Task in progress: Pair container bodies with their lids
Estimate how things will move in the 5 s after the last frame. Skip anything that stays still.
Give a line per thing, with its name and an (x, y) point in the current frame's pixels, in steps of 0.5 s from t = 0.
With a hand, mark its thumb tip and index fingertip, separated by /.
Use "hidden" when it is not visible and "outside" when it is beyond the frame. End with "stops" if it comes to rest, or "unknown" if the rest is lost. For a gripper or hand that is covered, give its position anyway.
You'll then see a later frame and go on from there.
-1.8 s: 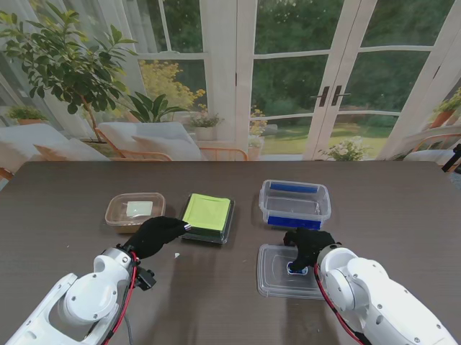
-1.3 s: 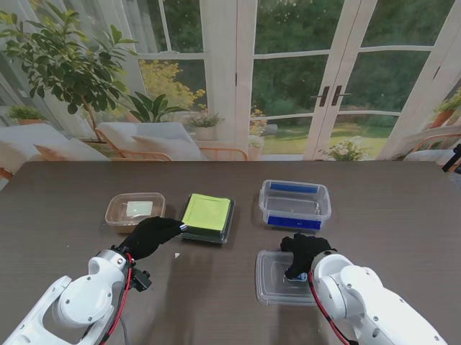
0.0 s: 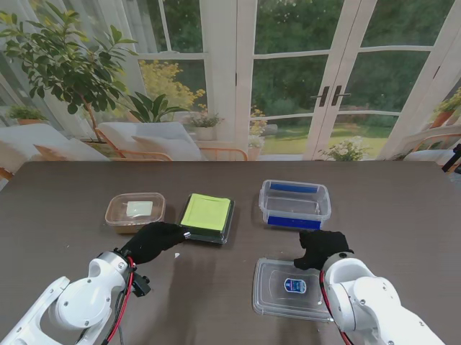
clear plastic lid with blue label: (295, 290) (295, 290) (295, 290) (289, 290) (278, 290) (268, 290) (259, 291) (251, 292) (241, 292) (236, 292) (235, 292)
left robot hand: (189, 234)/(183, 234) (195, 247)/(192, 242) (193, 248)/(191, 243) (191, 248)/(188, 243) (189, 249)/(186, 244) (187, 249)/(184, 244) (185, 250)/(183, 245) stops
right robot hand: (295, 263)/(303, 245) (316, 275)/(321, 259) (309, 280)/(314, 263) (298, 279)/(304, 263) (287, 279)/(294, 263) (276, 278)/(284, 264) (268, 284)/(275, 268) (260, 289)/(267, 272) (250, 290)/(257, 272) (245, 290)/(252, 273) (241, 289)/(248, 272)

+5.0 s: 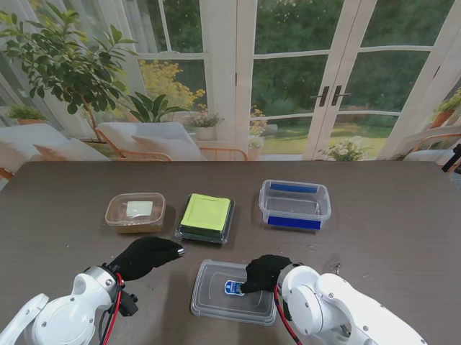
clear plastic lid with blue label: (235, 292) (236, 292) (236, 292) (235, 292) (235, 292) (225, 294) (220, 295) stops
right robot hand: (241, 289)/(248, 272) (236, 287)/(242, 271) (247, 282)/(253, 268) (253, 283)/(258, 271) (247, 284)/(252, 273) (238, 285)/(244, 276) (235, 286)/(240, 276) (242, 262)/(247, 252) (256, 242)/(258, 229) (273, 226)/(271, 207) (280, 219)/(276, 198)

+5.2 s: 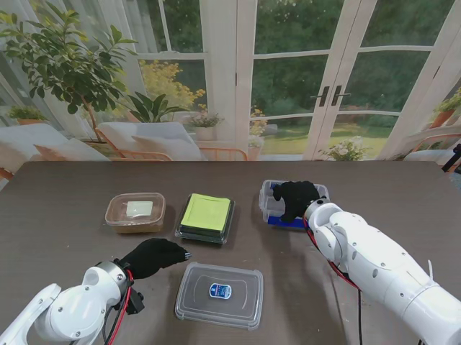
clear container with blue latches: (295, 205) (295, 205) (293, 205) (286, 207) (281, 214) (279, 220) (275, 223) (274, 225) (273, 227) stops
right robot hand: (281, 218)/(277, 198) (283, 224)/(275, 208) (283, 225)/(273, 210) (278, 227)/(266, 212) (272, 234)/(260, 220) (268, 241)/(257, 227) (263, 244)/(252, 230) (261, 246)/(251, 231) (259, 248)/(250, 233) (257, 250)/(249, 234) (255, 245)/(250, 230)

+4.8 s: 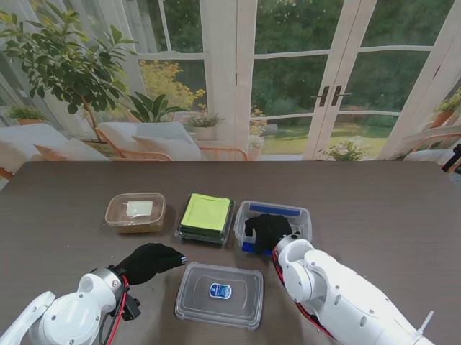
clear plastic lid with blue label: (220, 295) (220, 295) (220, 295) (220, 295) (220, 295) (220, 295) (220, 295) (220, 295) (220, 296) (224, 290) (227, 284)
left robot hand: (187, 259)/(181, 256) (184, 265)/(178, 261) (179, 277)/(172, 276) (170, 289)/(166, 286) (171, 296)/(167, 292) (176, 292)/(173, 291) (184, 289)/(180, 290) (187, 290)/(181, 288) (187, 292)/(179, 285) (191, 287)/(183, 280) (195, 283)/(187, 275)
right robot hand: (256, 251)/(249, 235) (251, 235)/(251, 222) (269, 259)/(261, 251) (277, 279)/(267, 276) (281, 295)/(268, 289) (279, 298)/(268, 294) (276, 298)/(267, 295) (272, 298)/(265, 294) (271, 300)/(264, 295) (274, 295)/(268, 289) (277, 290)/(272, 283)

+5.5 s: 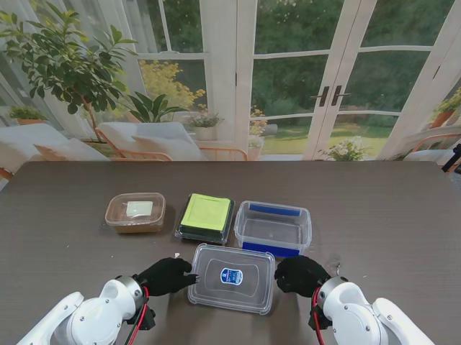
clear plastic lid with blue label: (231, 279) (244, 267) (255, 256) (263, 246) (270, 238) (272, 228) (273, 221) stops
left robot hand: (199, 278)/(191, 270) (212, 266)/(203, 257) (222, 255)/(214, 247) (230, 245)/(221, 238) (237, 236)/(228, 230) (240, 225)/(231, 220) (241, 218)/(232, 214) (242, 215)/(233, 210) (241, 216)/(233, 211) (243, 214)/(233, 211) (243, 211)/(234, 208)
right robot hand: (280, 285)/(276, 277) (288, 274)/(286, 267) (295, 261)/(295, 254) (301, 250)/(302, 243) (306, 237)/(309, 230) (306, 225)/(310, 217) (306, 217)/(310, 209) (306, 213)/(310, 205) stops

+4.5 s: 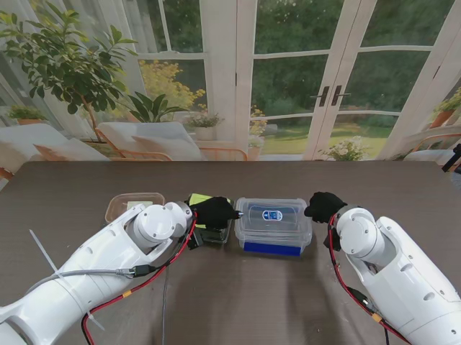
left robot hand: (243, 214)/(233, 211) (243, 211)/(234, 208) (246, 211)/(236, 207) (245, 213)/(235, 209) (243, 214)/(235, 211) (240, 215)/(232, 213) (237, 214)/(230, 213) (236, 214)/(229, 213) (234, 217)/(227, 215) stops

